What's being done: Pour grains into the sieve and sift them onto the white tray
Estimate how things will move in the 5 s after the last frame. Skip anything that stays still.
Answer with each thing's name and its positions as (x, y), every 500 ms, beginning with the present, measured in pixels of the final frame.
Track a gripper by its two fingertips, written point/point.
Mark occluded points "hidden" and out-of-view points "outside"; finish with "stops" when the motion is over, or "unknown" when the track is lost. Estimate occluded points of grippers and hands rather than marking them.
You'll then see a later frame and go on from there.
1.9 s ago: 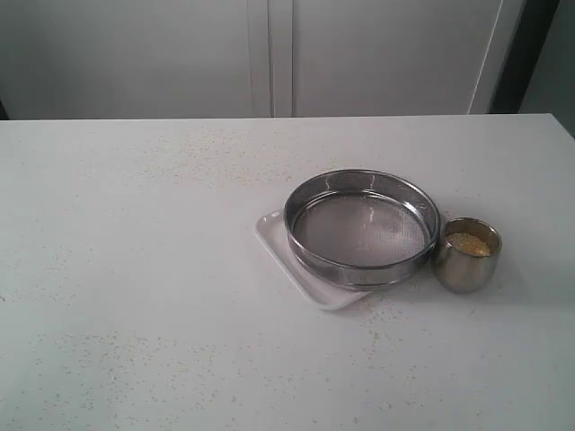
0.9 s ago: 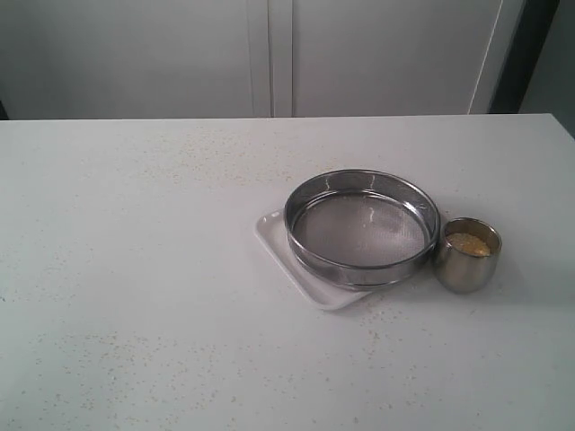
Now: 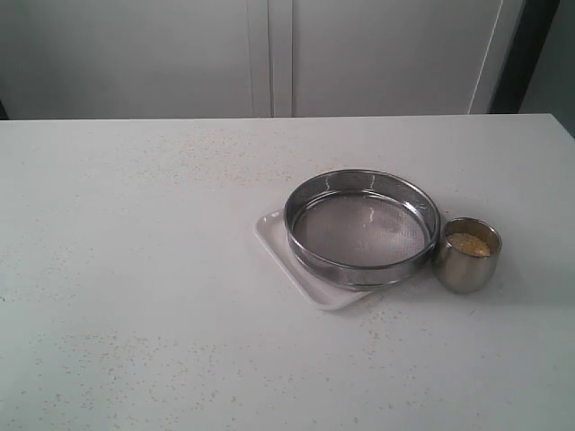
robot's right gripper: outside outside outside outside (529, 213)/(529, 213) (504, 260)/(504, 260) (470, 296)/(508, 292) (438, 262)/(518, 252) (436, 272)/(514, 261) (431, 286)/(506, 275) (437, 265)/(514, 259)

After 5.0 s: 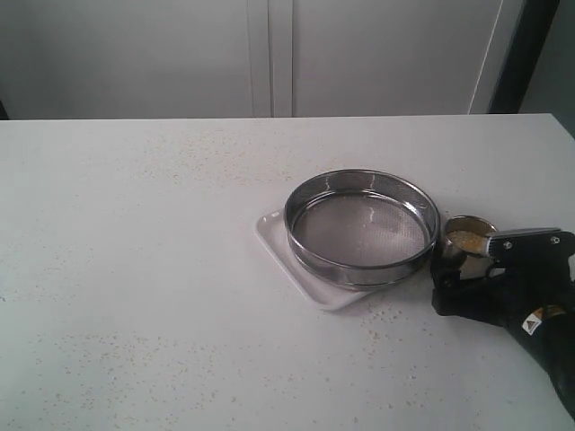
small steel cup: (466, 252) (465, 251) (473, 249) (473, 249) (473, 249) (473, 248) (472, 245) (481, 222) (497, 180) (509, 135) (488, 121)
robot's right gripper: (437, 265)/(514, 259) (433, 246)/(509, 241) (442, 245)/(498, 241) (437, 246)/(492, 240) (437, 246)/(492, 240) (437, 243)/(492, 242) (438, 243)/(493, 243) (446, 218)/(504, 219) (464, 175)/(529, 175) (464, 127)/(532, 127) (442, 121)/(508, 115)

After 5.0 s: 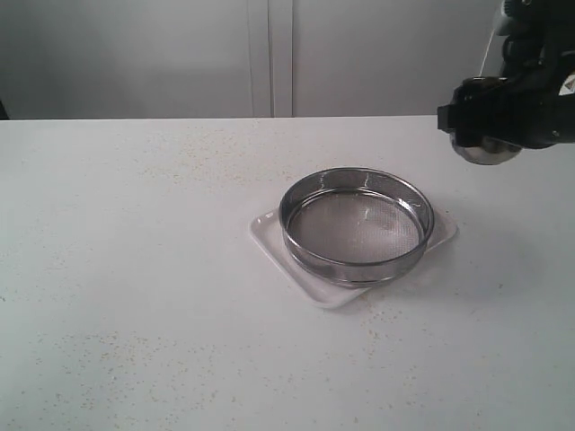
small steel cup: (488, 121) (464, 127) (432, 137) (409, 152) (405, 170) (406, 177) (400, 173) (393, 177) (397, 173) (395, 169) (394, 166)
robot's right gripper: (442, 121)/(508, 115) (423, 130)/(485, 120) (388, 142)/(444, 126) (373, 166)/(423, 141) (374, 193)/(417, 159) (380, 194)/(418, 156) (378, 195)/(405, 148) (377, 206)/(393, 154) (389, 201)/(396, 147) (388, 195)/(388, 141) (391, 191)/(385, 137)

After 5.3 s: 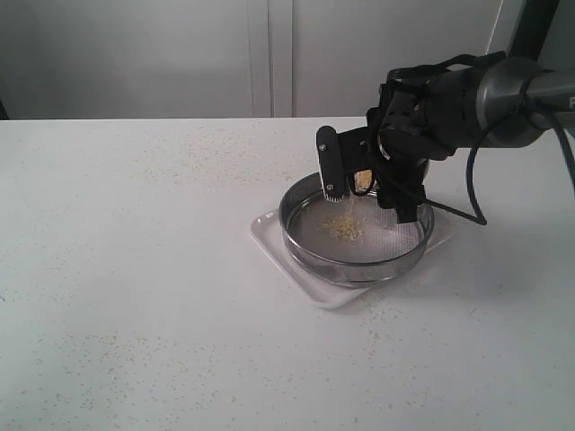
small steel cup: (394, 165) (401, 166) (408, 167) (409, 167) (405, 163) (402, 158) (402, 156) (402, 152) (400, 147) (398, 138) (395, 134)
robot's right gripper: (392, 191)/(384, 137) (395, 189)/(383, 136) (411, 193)/(398, 140) (411, 193)/(398, 140) (410, 186)/(394, 134) (404, 181)/(387, 129) (406, 176)/(387, 125) (407, 168)/(385, 118) (408, 159)/(381, 111) (408, 145)/(377, 99) (406, 135)/(375, 88)

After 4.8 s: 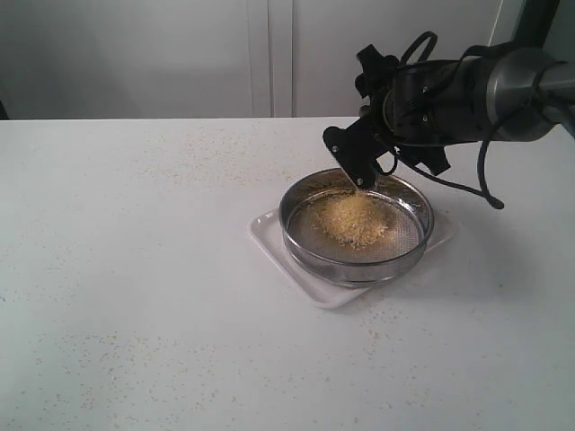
small steel cup: (397, 133) (392, 135) (392, 147) (392, 155) (391, 162) (390, 169) (384, 166) (382, 165) (380, 168) (377, 171) (374, 175)
robot's right gripper: (409, 136)/(379, 89) (410, 137)/(378, 90) (410, 150)/(376, 104) (429, 175)/(394, 130) (415, 179)/(378, 134) (415, 172)/(375, 128) (409, 161)/(366, 120) (408, 159)/(365, 118) (404, 165)/(362, 124) (398, 174)/(358, 131) (391, 184)/(367, 130)

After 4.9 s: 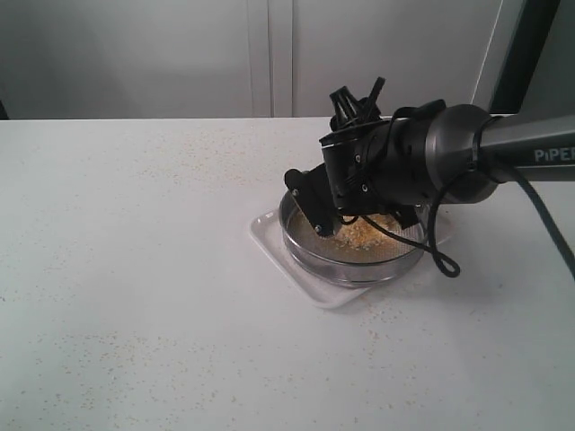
small steel cup: (375, 173) (369, 182) (362, 189) (341, 183) (314, 174) (311, 185) (330, 171) (352, 154) (402, 140) (465, 145) (491, 165)
robot's right gripper: (393, 179)/(365, 128) (374, 207)/(364, 149) (351, 220)/(361, 163) (318, 204)/(356, 159) (280, 191)/(329, 162) (280, 190)/(330, 174) (295, 175)/(345, 163) (320, 156)/(372, 141) (372, 140)/(425, 130) (440, 137)/(495, 136) (465, 157)/(518, 158)

